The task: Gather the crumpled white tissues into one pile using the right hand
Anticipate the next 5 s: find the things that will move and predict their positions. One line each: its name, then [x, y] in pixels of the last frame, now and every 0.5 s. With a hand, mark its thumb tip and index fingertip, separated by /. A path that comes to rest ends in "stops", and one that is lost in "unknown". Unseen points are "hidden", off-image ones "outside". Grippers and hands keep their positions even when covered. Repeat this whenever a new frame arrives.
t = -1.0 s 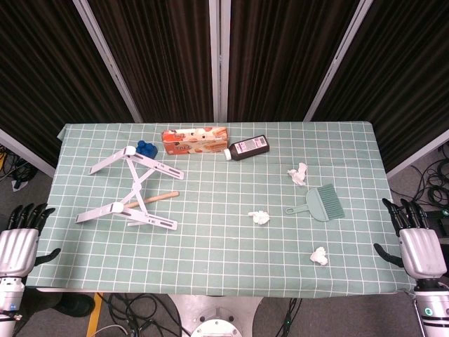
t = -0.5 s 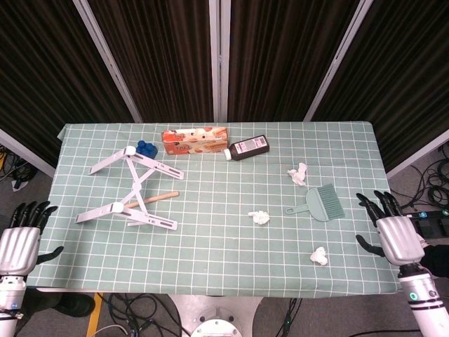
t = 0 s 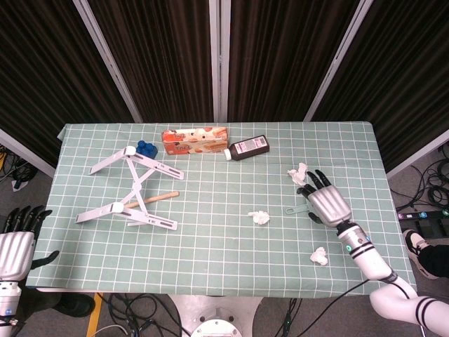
green hand brush: [321, 204] [321, 204] [321, 201] [321, 196] [326, 168] [297, 172] [276, 188] [290, 197] [339, 242] [328, 253] [317, 222]
crumpled white tissue: [298, 174] [298, 174] [298, 174] [298, 174] [297, 176] hidden [256, 201] stops
crumpled white tissue: [319, 256] [319, 256] [319, 256] [319, 256] [319, 256] [319, 256] [319, 256] [319, 256] [319, 256] [319, 256] [308, 240]
left robot hand: [59, 252]/[52, 211] [60, 251]/[53, 210] [60, 251]/[53, 211] [60, 251]/[53, 211] [60, 251]/[54, 210] [60, 251]/[53, 209] [61, 249]/[55, 208] [62, 250]/[55, 209] [67, 248]/[62, 207] [71, 247]/[67, 207] [70, 245]/[65, 205]
right robot hand: [309, 213]/[297, 192] [302, 214]/[291, 195] [298, 213]/[288, 198] [297, 209]/[290, 199] [307, 174]/[304, 164] [278, 170]/[274, 161] [260, 193]/[255, 184] [282, 200]/[278, 191] [337, 232]/[338, 223] [329, 243]/[330, 234] [313, 214]/[315, 205]

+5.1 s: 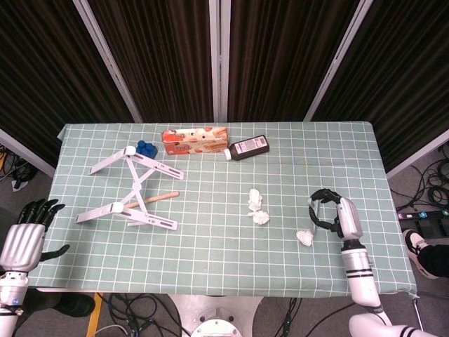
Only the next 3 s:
green hand brush: [314, 216] [302, 204] [301, 223] [267, 207] [276, 201] [313, 203] [326, 207]
crumpled white tissue: [260, 217] [260, 217] [260, 217] [255, 218] [245, 220] stops
crumpled white tissue: [305, 237] [300, 227] [300, 227] [269, 211] [259, 212] stops
right robot hand: [309, 208]/[311, 199] [297, 199]/[299, 189] [295, 216]/[295, 206] [261, 206]/[260, 196] [272, 201]/[270, 192] [298, 209]/[295, 200] [313, 214]/[307, 189]

